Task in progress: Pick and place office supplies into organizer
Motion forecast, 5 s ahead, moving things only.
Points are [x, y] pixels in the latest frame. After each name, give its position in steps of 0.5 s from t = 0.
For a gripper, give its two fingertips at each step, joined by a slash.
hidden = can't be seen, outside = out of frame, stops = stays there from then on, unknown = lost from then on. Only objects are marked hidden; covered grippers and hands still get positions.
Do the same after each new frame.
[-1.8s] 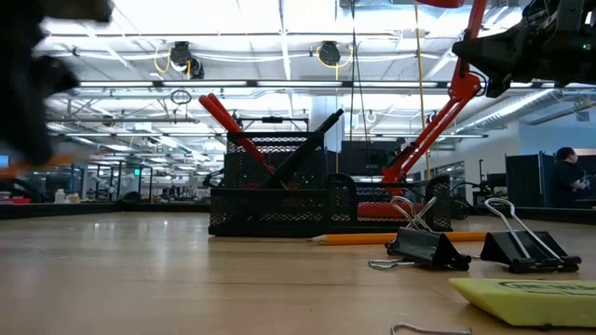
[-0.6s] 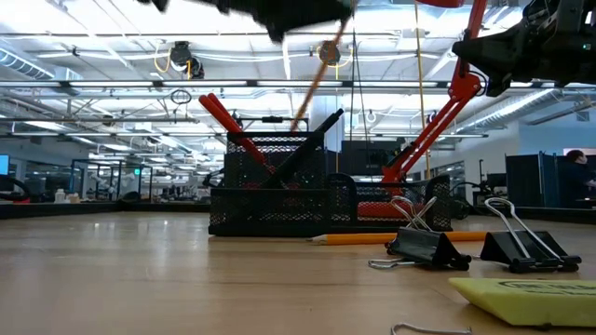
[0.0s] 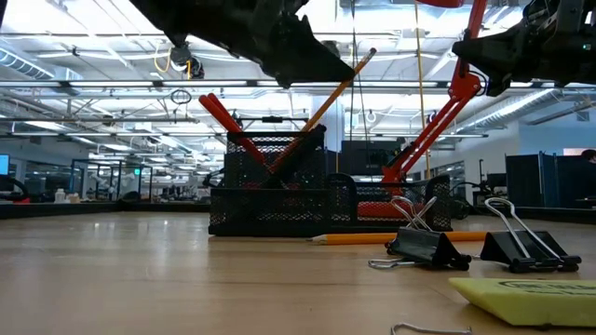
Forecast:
yellow pencil: [320, 114] [312, 136] [308, 137] [307, 138] [307, 138] [307, 138] [321, 124] [336, 102] [346, 86] [346, 85] [349, 81]
robot's left gripper: [353, 78]/[353, 77] [337, 99]/[337, 98] [335, 82]/[335, 79] [349, 69]/[349, 62] [359, 121]/[362, 116] [364, 118]/[365, 116] [379, 95]/[380, 94] [394, 64]/[395, 62] [401, 41]/[402, 38] [401, 38]/[402, 36] [401, 32]/[402, 30]

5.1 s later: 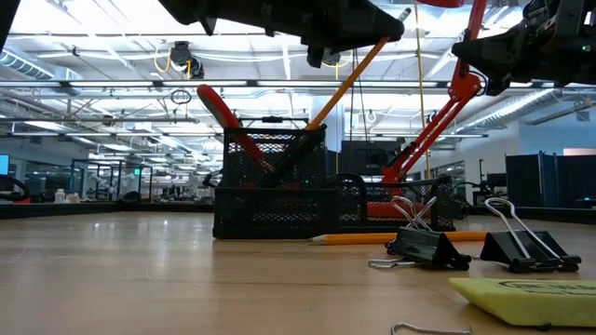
yellow pencil: [349, 80] [316, 86] [291, 100] [279, 124] [281, 136] [286, 142] stops
black mesh desk organizer: [317, 193] [314, 193] [309, 193] [301, 193] stops
robot's left gripper: [402, 31]/[402, 30] [364, 24]/[364, 23] [337, 57]/[337, 56] [329, 82]/[329, 81] [313, 95]/[313, 94] [313, 94]/[315, 87] outside [155, 83]/[154, 82] [145, 72]/[145, 72] [175, 55]/[175, 55] [172, 67]/[172, 67]
robot's right gripper: [456, 69]/[456, 70] [456, 70]/[456, 70] [456, 69]/[456, 69] [456, 69]/[456, 70] [456, 69]/[456, 70] [456, 69]/[456, 70] [455, 72]/[455, 72] [455, 73]/[455, 73] [453, 80]/[453, 81] [449, 87]/[449, 88] [450, 95]/[450, 95]

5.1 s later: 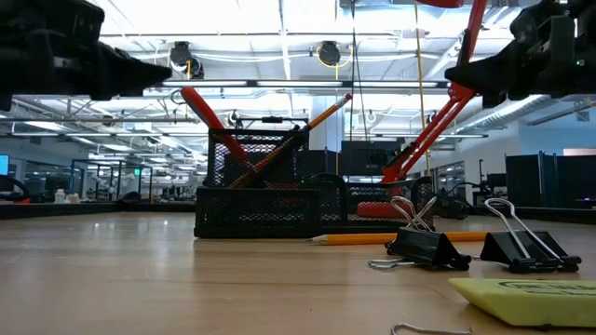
yellow eraser: [542, 301] [542, 301] [542, 301] [542, 301] [542, 301] [542, 301] [542, 301] [542, 301] [542, 301] [542, 301] [528, 295]
robot's left gripper: [171, 72]/[171, 72] [174, 104]/[174, 104] [179, 108]/[179, 108] [180, 102]/[180, 102] [180, 103]/[180, 104] [180, 104]/[179, 104] stops
robot's right gripper: [450, 95]/[450, 95] [449, 75]/[449, 75] [448, 79]/[448, 80] [449, 92]/[448, 92] [459, 26]/[443, 42] outside/[406, 3] outside outside/[417, 47] [569, 96]/[466, 151] outside/[510, 287] outside/[506, 303]

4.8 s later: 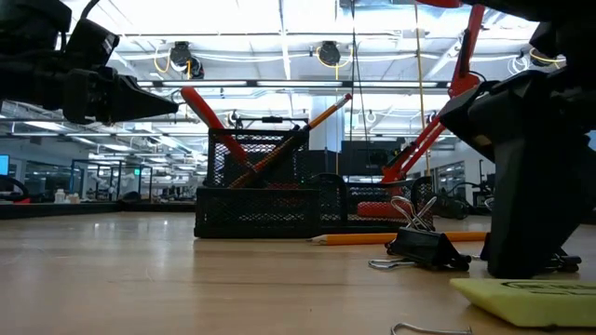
yellow pencil: [287, 142] [287, 142] [287, 142] [287, 142] [283, 144] [279, 146] [275, 147] stops
black mesh desk organizer: [299, 193] [299, 193] [299, 193] [299, 193] [295, 193] [292, 193] [288, 193] stops
yellow eraser: [542, 301] [512, 288] [456, 189] [299, 126] [282, 141] [274, 161] [271, 180] [269, 198] [268, 216] [269, 221] [271, 221]
robot's right gripper: outside/[510, 297] [563, 326]/[531, 313] [482, 180]/[462, 183] [308, 109]/[307, 110] [276, 164]/[276, 163] [278, 163]/[278, 161] [277, 188]/[277, 184] [270, 191]/[270, 188] [267, 193]/[268, 185] [276, 116]/[276, 112] outside

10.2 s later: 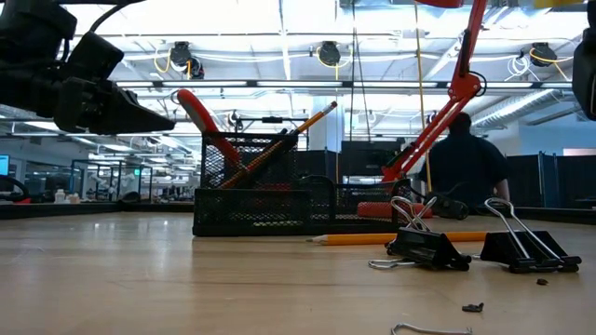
pink sticky notes: hidden hidden hidden hidden hidden [532, 179] [432, 153] [447, 215] [458, 229] stops
robot's right gripper: outside outside outside outside outside outside [413, 89]/[413, 89] [374, 112]/[374, 112] [430, 103]/[429, 104] [504, 178]/[496, 176] [480, 195]/[461, 197]

